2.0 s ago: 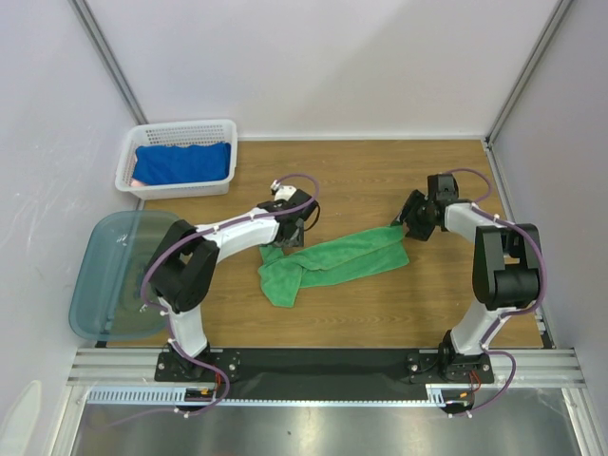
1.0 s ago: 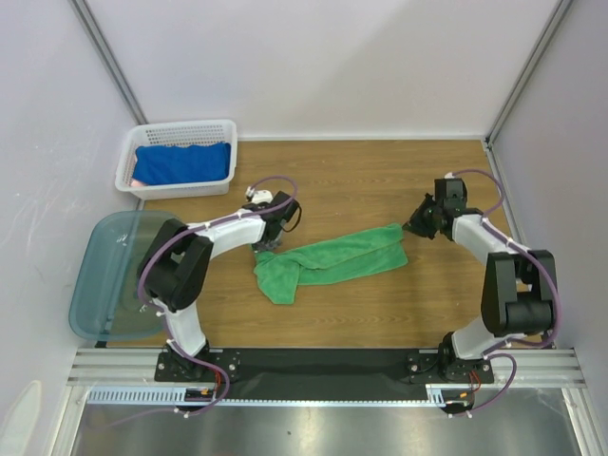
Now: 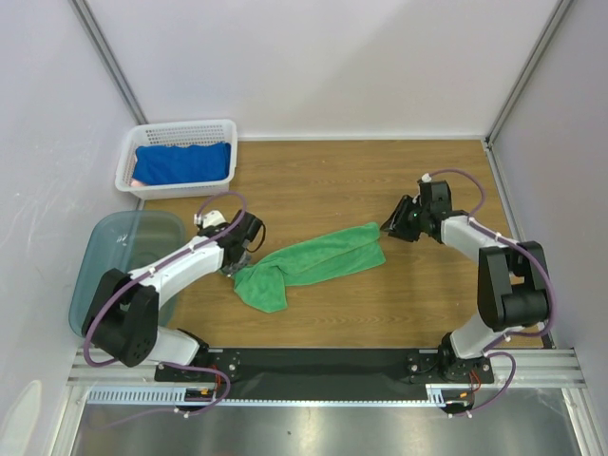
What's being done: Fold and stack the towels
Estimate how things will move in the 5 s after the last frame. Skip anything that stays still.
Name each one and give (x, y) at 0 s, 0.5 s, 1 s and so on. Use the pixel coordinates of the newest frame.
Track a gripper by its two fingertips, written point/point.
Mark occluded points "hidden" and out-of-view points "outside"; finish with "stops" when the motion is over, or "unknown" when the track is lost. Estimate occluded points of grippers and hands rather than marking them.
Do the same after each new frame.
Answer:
green towel: (308, 265) (309, 265) (311, 265) (313, 264) (324, 263) (338, 262) (340, 262) (344, 259) (348, 234) (356, 259) (360, 274)
robot's left gripper: (232, 266)/(232, 266) (232, 271)/(232, 271) (231, 271)/(231, 271) (220, 273)/(233, 263) (230, 257)/(245, 248) (280, 262)/(300, 265) (289, 290)/(307, 298) (285, 279)/(285, 279) (269, 234)/(269, 234) (256, 233)/(256, 233) (269, 247)/(269, 247)
robot's right gripper: (381, 228)/(389, 233) (372, 233)/(381, 237) (377, 237)/(377, 237) (384, 225)/(384, 225) (398, 228)/(398, 228) (411, 228)/(411, 228) (411, 227)/(411, 227) (415, 214)/(415, 214) (456, 164)/(456, 164) (509, 176)/(509, 176) (460, 229)/(460, 229)

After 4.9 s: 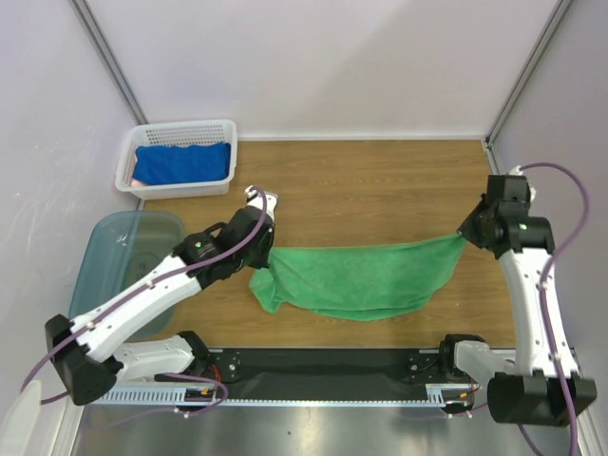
green towel: (360, 277) (360, 261) (359, 245) (359, 234) (359, 234) (359, 234) (359, 234) (358, 230) (357, 225) (359, 229) (361, 234)
robot's left gripper: (265, 251)/(265, 251) (274, 229)/(274, 229) (279, 198)/(291, 202) (261, 214)/(284, 217) (268, 226)/(285, 229) (271, 227)/(284, 229) (274, 228)/(282, 229) (273, 222)/(273, 222) (269, 217)/(269, 217) (264, 239)/(268, 240) (262, 238)/(267, 238)
robot's right gripper: (465, 232)/(465, 232) (442, 202)/(442, 202) (424, 181)/(424, 181) (422, 178)/(422, 178) (422, 182)/(422, 182) (423, 182)/(423, 182) (423, 182)/(423, 182) (423, 182)/(423, 182) (428, 172)/(428, 172) (424, 183)/(424, 183) (419, 182)/(419, 182)

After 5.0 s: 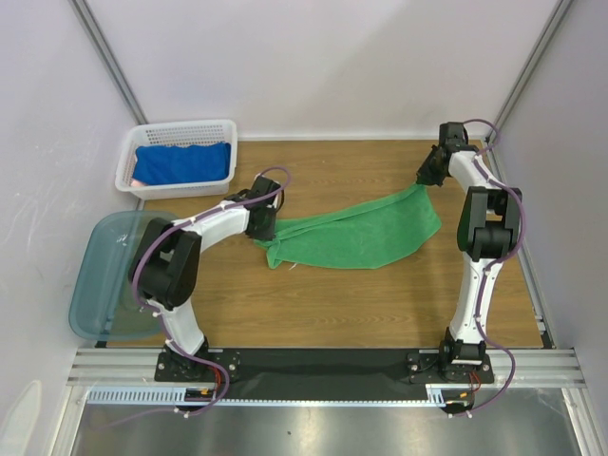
green towel: (361, 234) (360, 234) (356, 227) (347, 208) (344, 197) (349, 199) (359, 241) (360, 255) (361, 244) (362, 233) (362, 229)
robot's left gripper: (262, 238)/(267, 238) (259, 234)/(260, 234) (255, 232)/(255, 232) (250, 207)/(250, 207) (228, 175)/(228, 175) (209, 198)/(209, 198) (227, 223)/(227, 223) (258, 216)/(258, 216) (269, 192)/(269, 192) (263, 181)/(276, 183) (247, 191)/(270, 191)
robot's right gripper: (419, 182)/(419, 182) (418, 183)/(418, 183) (417, 185)/(417, 185) (420, 171)/(420, 171) (446, 130)/(446, 130) (489, 144)/(489, 144) (491, 203)/(491, 203) (459, 198)/(459, 198) (444, 192)/(444, 192) (447, 179)/(455, 185) (443, 179)/(458, 190)

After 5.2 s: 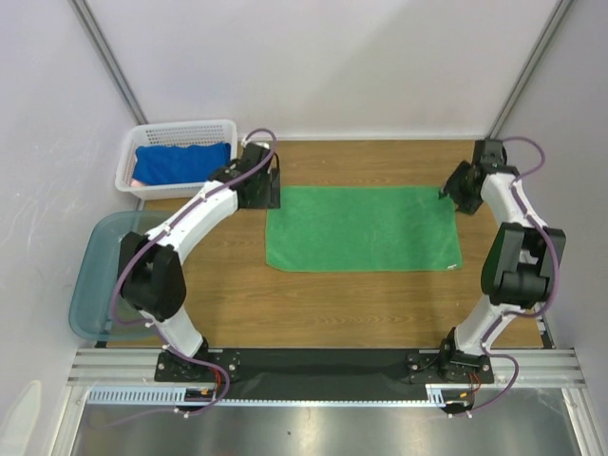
robot's left gripper: (250, 205)/(274, 205) (248, 261)/(268, 257) (257, 259)/(272, 255) (264, 269)/(268, 268) (254, 275)/(256, 274) (243, 281)/(244, 281) (246, 278)/(252, 277) (261, 265)/(270, 263) (262, 264)/(270, 262) (264, 262)/(267, 261) (257, 270)/(257, 270)
robot's right gripper: (442, 198)/(457, 209) (436, 250)/(447, 260) (442, 248)/(452, 257) (451, 252)/(460, 260) (455, 263)/(463, 271) (456, 274)/(465, 284) (454, 266)/(466, 279) (458, 219)/(472, 235) (454, 221)/(469, 236) stops

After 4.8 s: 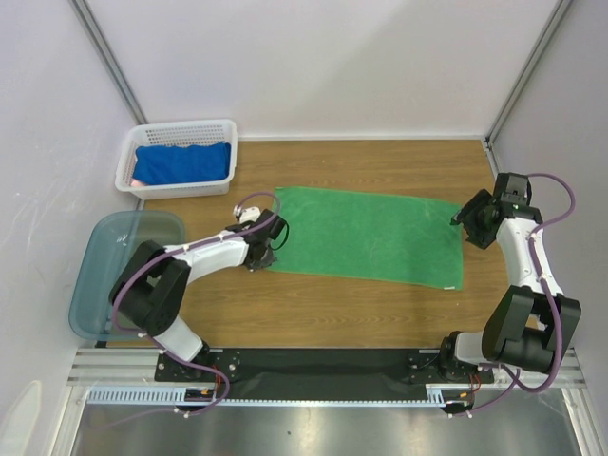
green towel: (366, 237) (352, 244) (341, 251) stops
robot's left gripper: (262, 264)/(262, 264) (250, 283)/(250, 283) (234, 297)/(238, 295) (216, 254)/(238, 243) (231, 216)/(248, 205) (238, 216)/(253, 205) (242, 208)/(255, 197) (233, 204)/(249, 194) (219, 242)/(236, 231) (226, 297)/(240, 286) (232, 299)/(243, 290)
robot's right gripper: (453, 223)/(468, 238) (450, 228)/(465, 243) (440, 239)/(455, 252) (432, 216)/(447, 230) (426, 194)/(440, 207) (423, 188)/(436, 201) (421, 185)/(433, 198) (404, 170)/(417, 182) (340, 173)/(357, 179) (270, 206)/(287, 208) (237, 214)/(252, 218)

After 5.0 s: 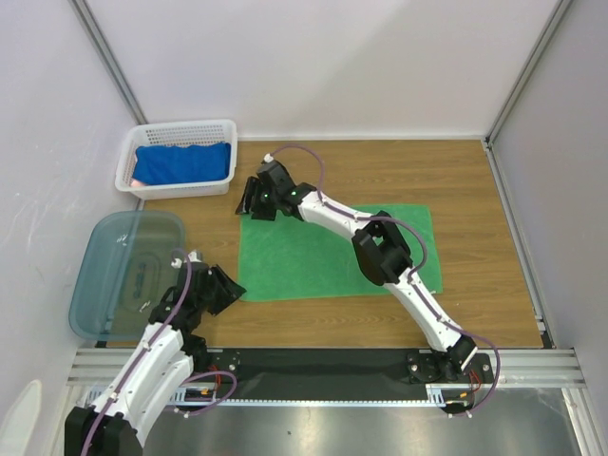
robot's left gripper: (232, 299)/(243, 290) (233, 299)/(244, 291) (235, 298)/(243, 292) (239, 296)/(246, 292) (237, 292)/(238, 292) (238, 291)/(238, 291) (240, 293)/(240, 293) (240, 294)/(240, 294) (240, 290)/(240, 290) (242, 277)/(242, 277) (274, 269)/(274, 269)
robot's right gripper: (237, 214)/(252, 218) (239, 218)/(253, 223) (253, 220)/(267, 225) (248, 208)/(264, 210) (242, 218)/(258, 218) (239, 216)/(256, 215) (243, 218)/(257, 215) (248, 220)/(255, 218) (243, 219)/(243, 219) (240, 211)/(240, 211) (272, 182)/(272, 182)

